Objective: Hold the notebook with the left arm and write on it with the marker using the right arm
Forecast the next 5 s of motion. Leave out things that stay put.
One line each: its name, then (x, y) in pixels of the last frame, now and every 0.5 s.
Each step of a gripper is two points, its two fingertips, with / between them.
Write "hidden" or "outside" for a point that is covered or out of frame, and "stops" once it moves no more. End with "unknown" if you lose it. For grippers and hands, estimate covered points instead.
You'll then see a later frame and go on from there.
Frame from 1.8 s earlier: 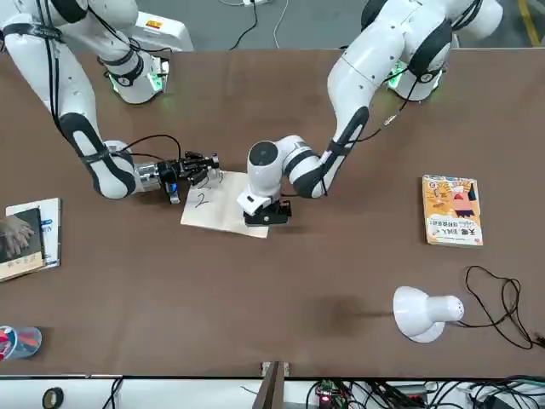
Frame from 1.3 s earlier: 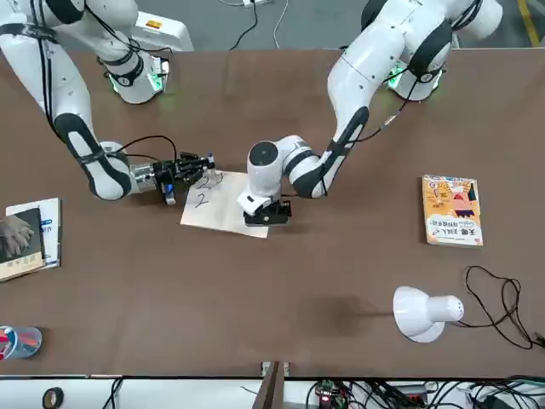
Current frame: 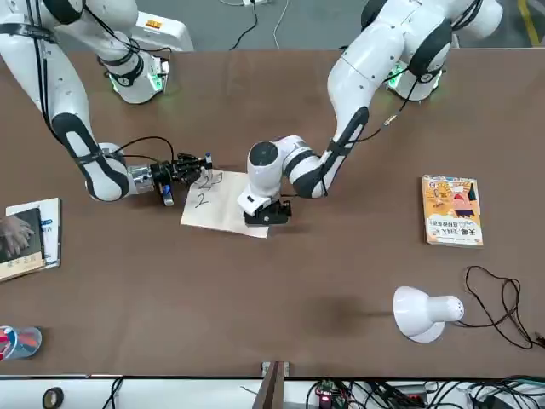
blue and white marker: (209, 169) (213, 169) (217, 169) (221, 169) (220, 170) (220, 172) (215, 174) (198, 169) (164, 174) (132, 188) (104, 209)
left gripper: (211, 167)/(210, 161) (215, 167)/(214, 161) (219, 168)/(218, 162) (223, 168)/(222, 162) (222, 169)/(222, 163) (222, 170)/(221, 165) (217, 172)/(216, 166) (201, 168)/(199, 162) (167, 169)/(166, 163) (134, 181)/(133, 176) (107, 200)/(106, 195)

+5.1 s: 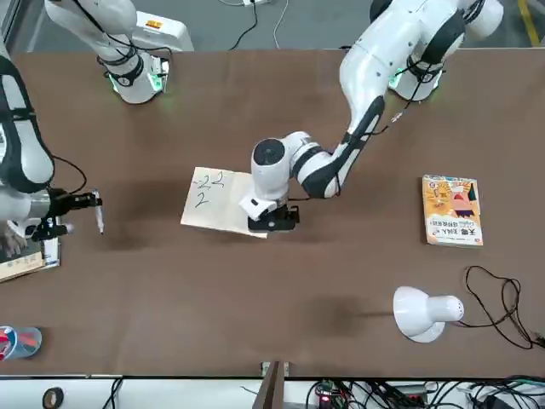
blue and white marker: (99, 213) (92, 230) (91, 235) (93, 236) (95, 237) stops
left gripper: (101, 204)/(100, 199) (95, 222)/(94, 217) (95, 228)/(93, 222) (95, 228)/(93, 222) (97, 229)/(95, 222) (100, 230)/(97, 222) (102, 232)/(100, 222) (102, 229)/(100, 216) (78, 217)/(77, 202) (56, 198)/(55, 180) (48, 186)/(48, 168)
right gripper: (250, 214)/(275, 219) (261, 218)/(289, 224) (287, 227)/(318, 233) (322, 238)/(355, 246) (353, 242)/(389, 250) (381, 234)/(417, 243) (408, 226)/(446, 237) (431, 209)/(469, 219) (445, 188)/(484, 197) (453, 159)/(496, 167) (460, 139)/(506, 146)

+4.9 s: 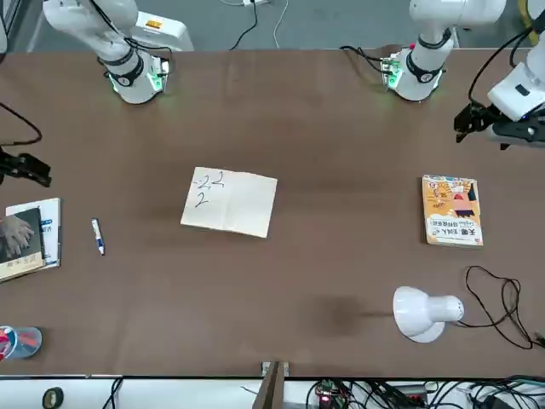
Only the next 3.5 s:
left gripper: (49, 187)/(49, 169) (43, 183)/(43, 165) (39, 183)/(39, 164) (46, 194)/(46, 175) (52, 196)/(53, 177) (55, 196)/(56, 177) stops
right gripper: (458, 142)/(503, 149) (469, 127)/(516, 133) (481, 114)/(529, 121) (493, 114)/(543, 119) (495, 115)/(543, 120) (496, 120)/(543, 125) (493, 133)/(542, 139) (492, 140)/(542, 146)

